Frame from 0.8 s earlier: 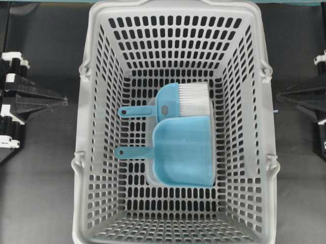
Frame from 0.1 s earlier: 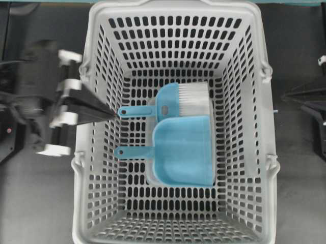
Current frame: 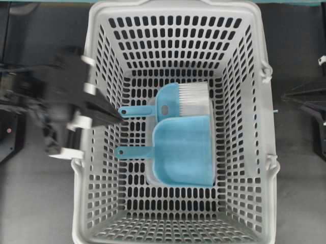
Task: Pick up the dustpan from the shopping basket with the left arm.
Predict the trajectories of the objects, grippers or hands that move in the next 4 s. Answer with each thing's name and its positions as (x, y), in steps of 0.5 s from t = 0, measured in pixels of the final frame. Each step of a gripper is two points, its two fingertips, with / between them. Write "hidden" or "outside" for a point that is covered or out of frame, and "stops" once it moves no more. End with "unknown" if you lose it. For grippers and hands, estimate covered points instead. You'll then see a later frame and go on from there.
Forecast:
blue dustpan: (176, 151) (176, 151) (176, 151) (176, 152) (178, 148) (185, 135) (189, 125) (188, 126) (188, 128)
robot's left gripper: (123, 119)/(122, 123) (140, 125)/(139, 137) (147, 126)/(145, 162) (141, 136)/(139, 166) (146, 142)/(145, 156) (148, 127)/(147, 144) (146, 115)/(145, 133) stops
robot's right gripper: (295, 103)/(295, 95) (293, 112)/(291, 92) (300, 124)/(295, 79) (302, 124)/(296, 79) (300, 125)/(295, 81) (303, 124)/(298, 80) stops

